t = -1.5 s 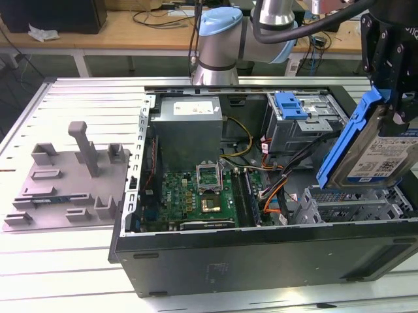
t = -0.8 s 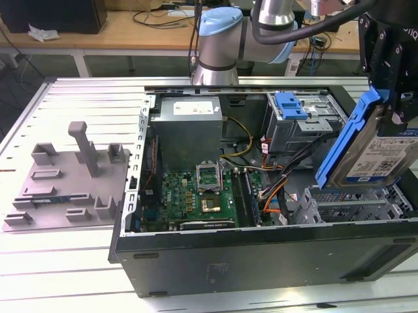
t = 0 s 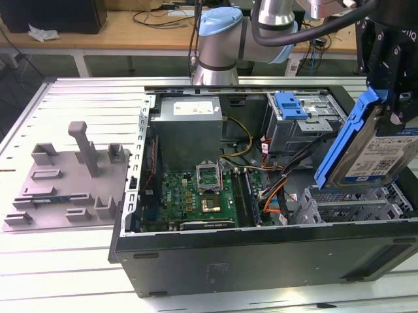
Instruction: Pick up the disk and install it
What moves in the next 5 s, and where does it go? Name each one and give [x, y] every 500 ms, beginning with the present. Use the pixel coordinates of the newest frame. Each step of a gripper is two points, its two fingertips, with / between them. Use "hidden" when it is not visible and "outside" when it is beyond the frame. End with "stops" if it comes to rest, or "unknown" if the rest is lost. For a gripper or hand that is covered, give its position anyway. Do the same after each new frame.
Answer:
hard disk in blue caddy: [382, 143] [382, 144] [382, 144] [381, 145] [381, 146] [380, 147] [380, 148] [380, 149] [379, 151] stops
gripper: [376, 113]/[388, 130] [375, 113]/[388, 130] [375, 114]/[387, 130] [375, 115]/[387, 131] [374, 116]/[386, 132] [374, 117]/[386, 134] [374, 119]/[386, 135] [373, 120]/[385, 136] [373, 121]/[384, 138] [372, 123]/[383, 139] [371, 124]/[383, 141]

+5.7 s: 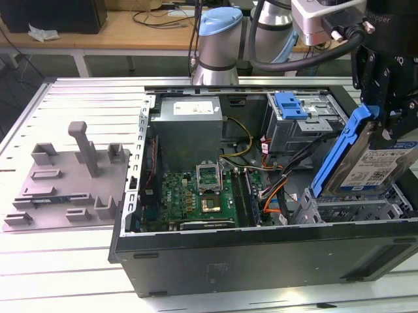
hard disk in blue caddy: [377, 156] [376, 158] [375, 159] [373, 162] [370, 166] [369, 169] [367, 171] [366, 174] [364, 176] [362, 179] [360, 182]
gripper: [370, 126]/[381, 143] [369, 128]/[381, 145] [369, 129]/[380, 146] [366, 135]/[376, 152] [363, 140]/[373, 156] [361, 142]/[371, 159] [359, 146]/[369, 162] [358, 148]/[368, 164] [356, 151]/[366, 167] [354, 155]/[363, 171] [352, 158]/[361, 174]

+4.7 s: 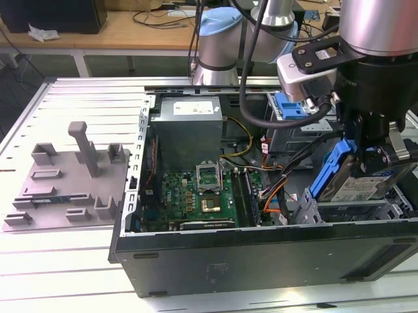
hard disk in blue caddy: [361, 180] [359, 183] [354, 189] [340, 205] [332, 215] stops

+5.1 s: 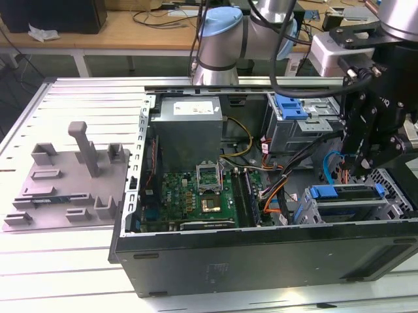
gripper: [348, 153]/[359, 173] [350, 153]/[360, 172] [358, 153]/[369, 171] [363, 153]/[374, 171] [367, 155]/[379, 174] [370, 158]/[383, 176] [373, 160]/[386, 177] [372, 161]/[384, 178] [371, 162]/[380, 178] stops

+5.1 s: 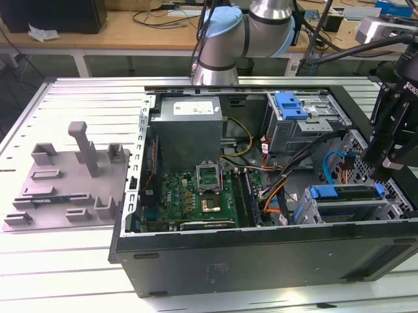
gripper: [371, 162]/[378, 177] [370, 156]/[378, 169] [368, 144]/[376, 156] [365, 139]/[370, 145] [363, 137]/[366, 140] [358, 141]/[361, 144] [355, 143]/[358, 146] [356, 145]/[358, 149] stops

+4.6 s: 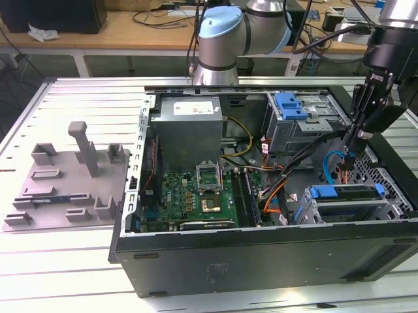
gripper: [355, 147]/[357, 150] [353, 146]/[356, 150] [349, 139]/[353, 143] [350, 137]/[354, 141] [353, 137]/[358, 141] [359, 146]/[363, 150] [359, 146]/[363, 151] [358, 148]/[362, 152] [357, 148]/[361, 153] [355, 146]/[359, 150] [354, 144]/[359, 148]

